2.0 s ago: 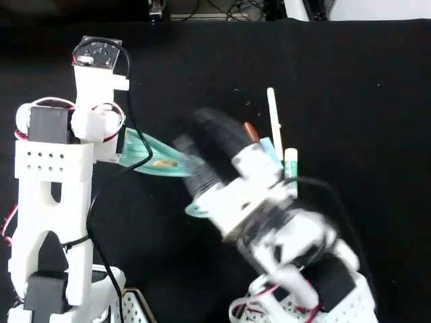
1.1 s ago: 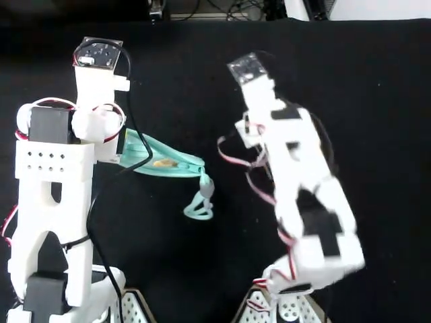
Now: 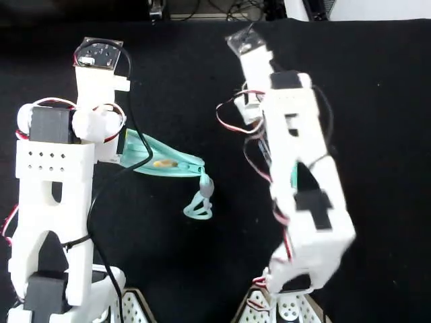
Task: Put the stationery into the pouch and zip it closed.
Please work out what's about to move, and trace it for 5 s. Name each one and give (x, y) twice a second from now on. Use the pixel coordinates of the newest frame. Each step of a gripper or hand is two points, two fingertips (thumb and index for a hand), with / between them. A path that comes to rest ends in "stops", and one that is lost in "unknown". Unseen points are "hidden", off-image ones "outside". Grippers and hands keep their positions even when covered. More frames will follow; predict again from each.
brown-capped pen: (264, 145) (250, 110) (209, 127) (167, 134) (153, 152) (152, 157) stops
right gripper: (255, 129)/(266, 124) (234, 93)/(252, 83) (193, 114)/(210, 99) (151, 124)/(166, 108) (167, 127)/(200, 96) (244, 117)/(279, 105) (261, 134)/(291, 124) (261, 149)/(285, 138) (261, 151)/(281, 142) (263, 153)/(279, 146) (266, 152)/(279, 146)

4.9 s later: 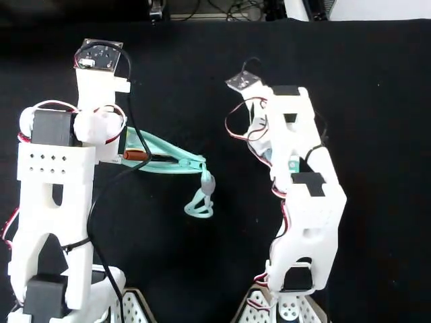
mint green zipper pouch: (140, 151) (140, 151) (140, 151) (139, 149) (136, 142) (137, 146) stops
light blue eraser: (272, 155) (279, 149) (215, 127) (151, 139) (154, 135) (153, 149) stops
white pen: hidden hidden (275, 124) (275, 124) (275, 124) (275, 124) (275, 124) hidden hidden hidden (275, 104)
right gripper: (265, 154)/(277, 148) (271, 145)/(285, 140) (201, 120)/(218, 110) (132, 134)/(147, 121) (138, 132)/(153, 118) (152, 139)/(185, 102) (249, 123)/(276, 111) (266, 118)/(287, 113) (267, 110)/(281, 107) (269, 110)/(278, 108) (272, 93)/(280, 92)

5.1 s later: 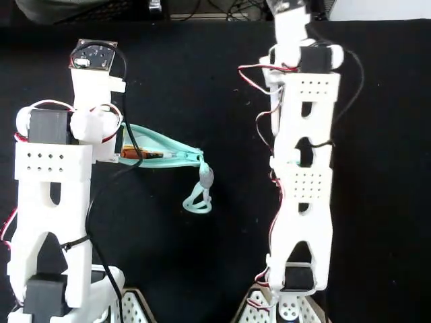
white pen: (275, 104) (252, 57) (243, 46) (252, 42) stops
right gripper: (272, 89)/(280, 87) (271, 42)/(282, 39) (268, 46)/(283, 41) (266, 68)/(286, 62) (261, 73)/(283, 63) (261, 74)/(281, 62) (268, 72)/(287, 57) (268, 74)/(287, 57) (263, 75)/(285, 60) (264, 85)/(287, 70) (263, 94)/(290, 73)
hand on the right: outside outside outside (307, 300)/(288, 276) (298, 301)/(282, 280) (300, 314)/(281, 303) (334, 297)/(320, 283) (311, 302)/(292, 283) (327, 303)/(314, 280) (310, 317)/(291, 300) (325, 322)/(315, 317)

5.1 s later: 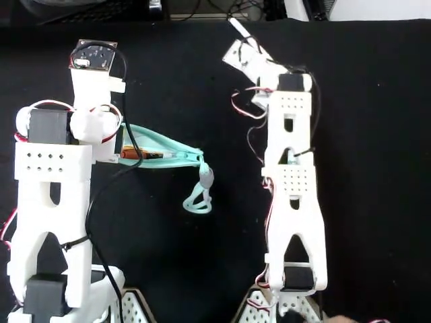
mint green zipper pouch: (137, 146) (137, 146) (137, 146) (137, 146) (137, 146) (137, 146) (137, 146) (137, 146) (135, 144) (131, 140) (128, 136)
brown-capped pen: (148, 154) (148, 154) (148, 154) (148, 154) (148, 154) (148, 154) (148, 154) (148, 154) (145, 153) (140, 150) (136, 145)
light blue eraser: (155, 151) (155, 151) (155, 151) (155, 151) (155, 151) (155, 151) (155, 151) (155, 151) (152, 148) (148, 145) (144, 142)
left gripper: (110, 157)/(112, 128) (110, 157)/(112, 128) (110, 157)/(112, 128) (110, 157)/(112, 128) (110, 157)/(112, 128) (110, 157)/(112, 128) (110, 157)/(112, 128) (110, 157)/(112, 128) (107, 155)/(110, 126) (104, 151)/(106, 121) (100, 145)/(102, 116)
right gripper: (263, 96)/(290, 73) (274, 71)/(302, 38) (269, 65)/(296, 40) (261, 73)/(285, 49) (267, 57)/(296, 22) (260, 64)/(284, 47) (253, 68)/(276, 54) (253, 64)/(276, 43) (263, 58)/(284, 38) (263, 63)/(278, 51) (263, 62)/(277, 51)
hand on the right: (330, 322)/(322, 321) (335, 295)/(346, 254) (319, 285)/(313, 260) (320, 301)/(323, 254) (325, 289)/(317, 245) (315, 287)/(299, 255) (306, 295)/(287, 273) (313, 298)/(296, 281) (338, 280)/(326, 254) (335, 279)/(326, 251) (336, 279)/(328, 251)

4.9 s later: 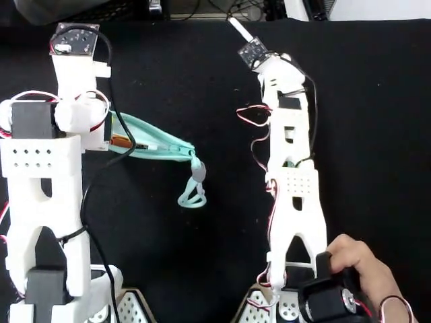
mint green zipper pouch: (128, 136) (128, 136) (128, 136) (127, 137) (126, 138) (125, 142) (124, 147) (123, 152) (123, 153) stops
brown-capped pen: (136, 145) (136, 145) (136, 145) (134, 143) (132, 140) (132, 142) (132, 151) (133, 159) stops
light blue eraser: (144, 142) (144, 142) (144, 142) (143, 142) (141, 141) (140, 145) (141, 153) (142, 159) (142, 159) (142, 159) hidden
left gripper: (100, 145)/(102, 116) (100, 145)/(102, 116) (100, 145)/(102, 116) (99, 145)/(101, 116) (96, 146)/(98, 117) (96, 149)/(98, 120) (97, 155)/(99, 127) (98, 161)/(100, 132) stops
right gripper: (263, 62)/(276, 52) (264, 61)/(279, 50) (267, 64)/(277, 57) (266, 65)/(277, 57) (265, 65)/(278, 56) (268, 68)/(283, 60) (278, 75)/(294, 70) (286, 90)/(303, 87) (286, 133)/(306, 130) (286, 158)/(306, 155) (287, 156)/(304, 151)

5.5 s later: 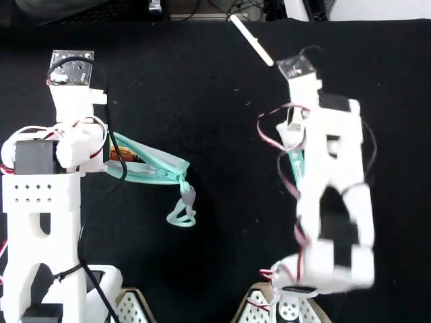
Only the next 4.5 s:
green and white glue stick: (297, 164) (216, 161) (150, 159) (135, 157) (138, 156) (136, 158) stops
right gripper: (287, 153)/(302, 148) (199, 155)/(214, 139) (128, 161)/(144, 137) (113, 160)/(127, 136) (152, 136)/(167, 117) (208, 101)/(225, 88) (263, 66)/(284, 59) (253, 70)/(273, 61) (251, 72)/(271, 63) (255, 63)/(276, 52)
hand on the right: outside outside outside outside outside outside (323, 301)/(309, 293) (308, 287)/(284, 281) (303, 291)/(284, 285) (321, 294)/(304, 281)

